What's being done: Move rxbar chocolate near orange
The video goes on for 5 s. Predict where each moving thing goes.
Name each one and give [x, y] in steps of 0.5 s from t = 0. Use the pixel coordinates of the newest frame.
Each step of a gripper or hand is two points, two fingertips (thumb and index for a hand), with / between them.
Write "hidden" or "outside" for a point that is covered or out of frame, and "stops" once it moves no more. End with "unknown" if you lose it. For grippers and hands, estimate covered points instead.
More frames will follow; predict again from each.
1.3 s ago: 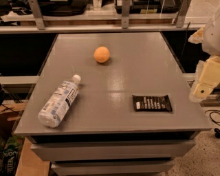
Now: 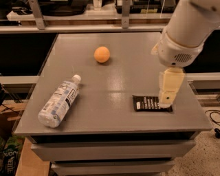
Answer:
black rxbar chocolate bar: [152, 103] [152, 103] [152, 103] [152, 103] [152, 103] [152, 99] [153, 96] [154, 89] [154, 87] [146, 76] [137, 65]
robot gripper with yellow fingers: [164, 106]/[152, 53] [156, 111]/[144, 62] [152, 115]/[141, 71] [152, 115]/[142, 77] [150, 111]/[144, 86] [150, 107]/[145, 92] [150, 103]/[146, 92] [152, 96]/[147, 86] [152, 93]/[148, 84] [144, 82]/[141, 72] [135, 71]/[132, 62]
human hand: outside outside outside [10, 8]/[11, 4] outside outside [4, 2]/[7, 5] [10, 5]/[14, 9] [12, 6]/[16, 10] [8, 6]/[12, 9] [4, 7]/[7, 11]

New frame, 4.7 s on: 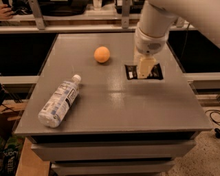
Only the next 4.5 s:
black rxbar chocolate bar: [144, 72] [134, 63] [126, 59] [126, 59] [124, 59] [121, 58] [118, 57] [108, 56] [104, 56] [104, 56]
orange: [102, 55] [102, 55] [102, 55] [102, 55] [102, 55] [102, 55] [102, 55] [80, 40] [61, 29] [59, 34]
robot gripper with yellow fingers: [142, 78]/[139, 68] [133, 69]/[129, 60] [125, 64]/[121, 56] [125, 64]/[121, 56] [124, 64]/[119, 56] [121, 62]/[116, 55] [119, 60]/[113, 54] [113, 55]/[110, 52] [112, 53]/[110, 50] [117, 56]/[106, 46]
human hand: [7, 5]/[11, 9] [4, 7]/[7, 11] outside outside outside outside outside outside outside outside

